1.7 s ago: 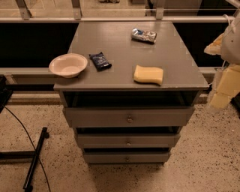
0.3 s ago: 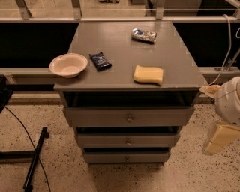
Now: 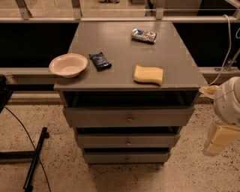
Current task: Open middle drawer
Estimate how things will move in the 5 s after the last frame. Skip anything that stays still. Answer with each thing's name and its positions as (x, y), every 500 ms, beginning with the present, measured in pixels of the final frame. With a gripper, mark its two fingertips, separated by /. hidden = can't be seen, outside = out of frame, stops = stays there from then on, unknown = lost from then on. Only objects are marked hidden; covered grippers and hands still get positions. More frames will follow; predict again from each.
robot gripper: (200, 90)/(207, 153) (193, 107)/(200, 166) (188, 116)/(196, 172) (186, 120)/(193, 175) (179, 130)/(187, 182) (170, 139)/(179, 186) (161, 139)/(171, 183) (156, 139)/(167, 179) (157, 137)/(168, 176) (157, 133)/(168, 169) (158, 130)/(166, 164)

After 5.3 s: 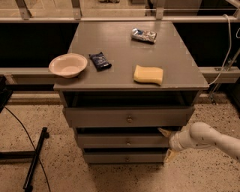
gray wooden drawer with knob: (127, 136) (127, 137) (127, 138) (128, 140) (128, 140) (128, 140) (128, 140) (128, 141) (128, 143) stops
robot gripper: (158, 129)/(165, 162) (158, 132)/(163, 159) (158, 135)/(160, 157) (158, 137)/(162, 162) (159, 132)/(166, 168) (156, 132)/(165, 167) (154, 132)/(162, 167) (153, 137)/(159, 164) (154, 141)/(160, 167) (156, 143)/(163, 170) (159, 146)/(166, 172)

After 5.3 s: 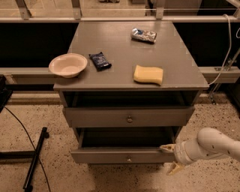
robot gripper: (160, 147)/(168, 174) (157, 138)/(163, 164) (154, 135)/(158, 154) (152, 133)/(157, 155) (151, 136)/(157, 160) (151, 140)/(157, 166) (152, 146)/(160, 171) (152, 153)/(163, 177) (153, 152)/(164, 178) (152, 144)/(159, 165) (150, 138)/(153, 152)

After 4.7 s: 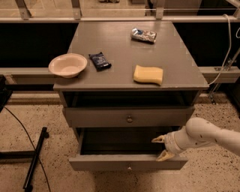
gray wooden drawer with knob: (128, 149) (128, 149) (128, 149) (128, 150) (129, 151) (129, 153) (129, 156) stops
robot gripper: (152, 141)/(157, 160) (149, 137)/(153, 151) (149, 140)/(151, 150) (149, 146)/(151, 153) (150, 152)/(151, 156) (151, 157)/(152, 160) (153, 164)/(155, 167) stops

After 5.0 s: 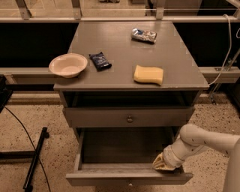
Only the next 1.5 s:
robot gripper: (153, 165)/(155, 168) (153, 165)/(155, 168) (152, 162)/(155, 169) (151, 158)/(156, 169)

